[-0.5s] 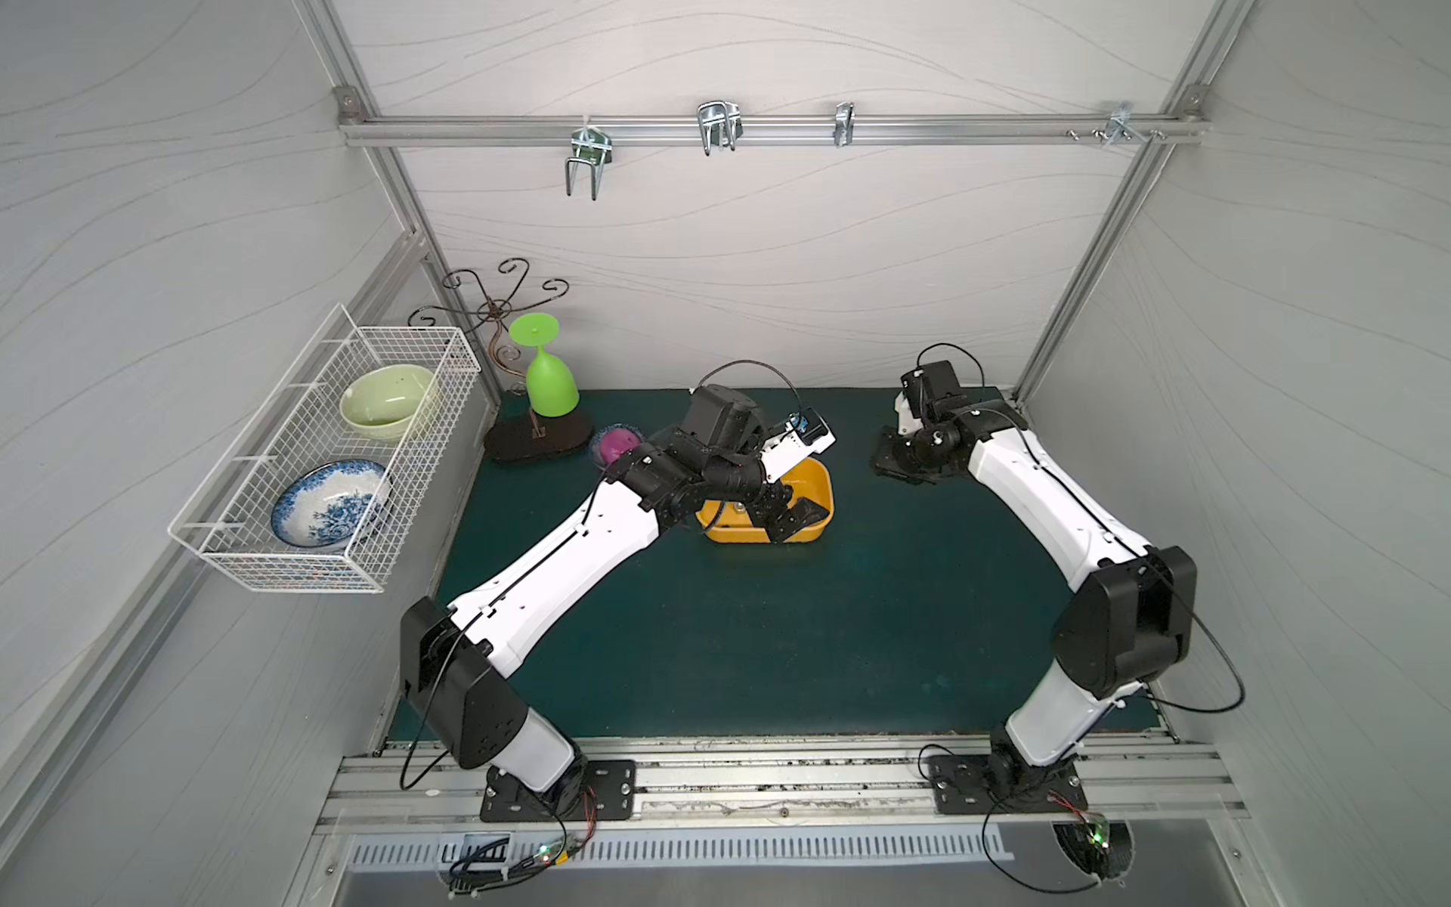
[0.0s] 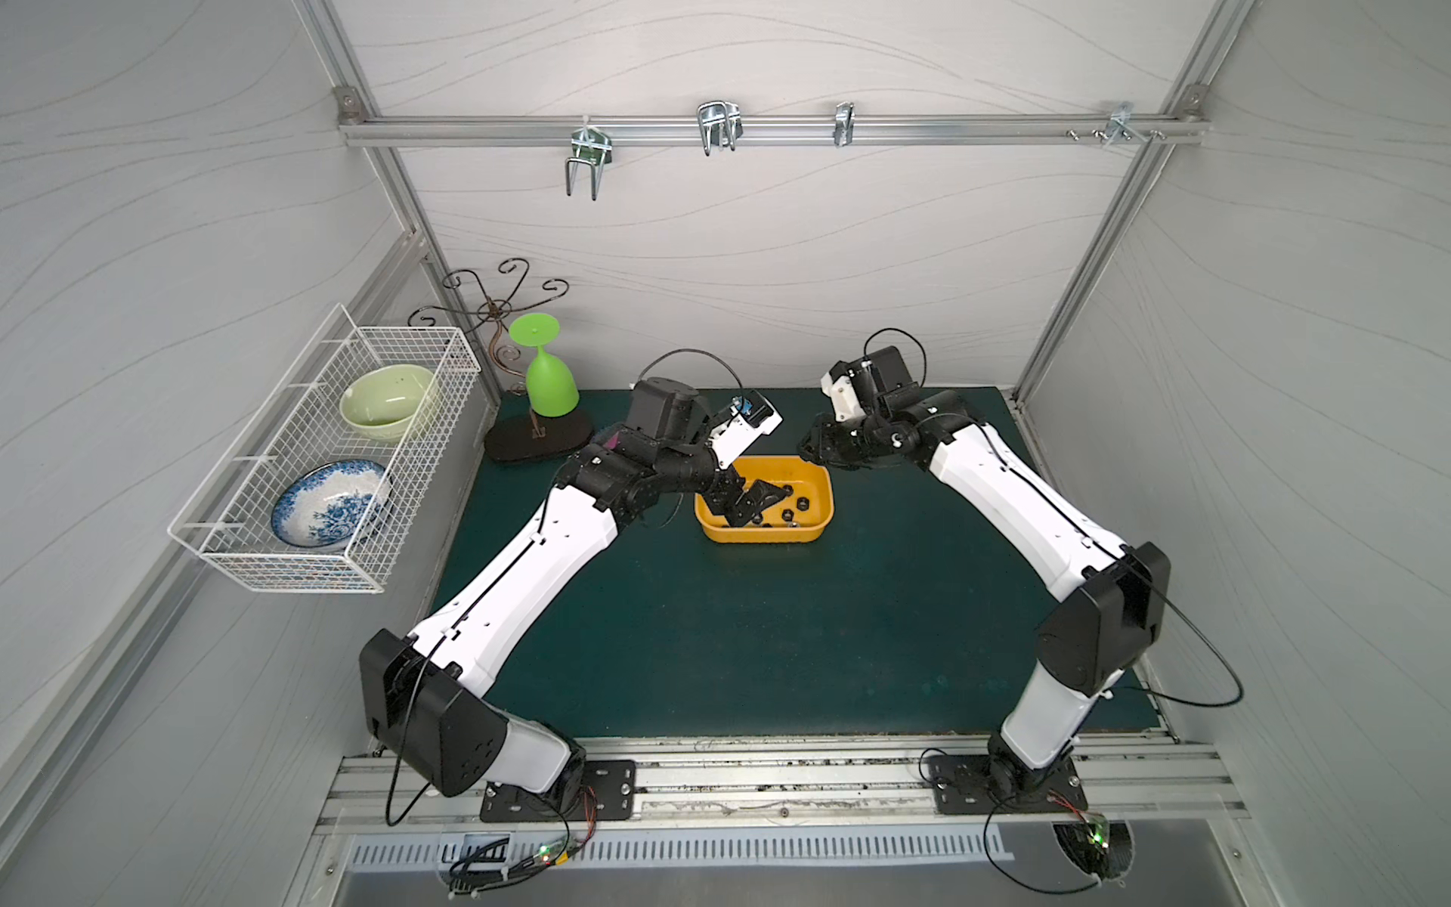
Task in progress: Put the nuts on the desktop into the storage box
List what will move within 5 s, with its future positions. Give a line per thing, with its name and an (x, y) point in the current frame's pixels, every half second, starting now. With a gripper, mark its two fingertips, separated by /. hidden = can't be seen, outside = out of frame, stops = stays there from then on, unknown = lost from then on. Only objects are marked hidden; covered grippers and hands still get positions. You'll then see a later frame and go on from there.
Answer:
robot's left gripper: (754, 445)/(784, 494) (701, 438)/(738, 477) (696, 450)/(731, 486) (710, 460)/(744, 490) (715, 463)/(749, 492) (715, 464)/(748, 492) (713, 468)/(746, 499) (674, 453)/(712, 489) (605, 491)/(656, 509) (591, 555)/(642, 565) (583, 528)/(634, 533)
robot's right gripper: (800, 452)/(811, 452) (756, 462)/(767, 461) (777, 478)/(789, 475) (796, 479)/(807, 477) (802, 491)/(813, 489) (803, 492)/(815, 490) (800, 483)/(821, 479) (819, 445)/(858, 439) (876, 511)/(934, 484) (906, 587)/(959, 557) (912, 554)/(963, 541)

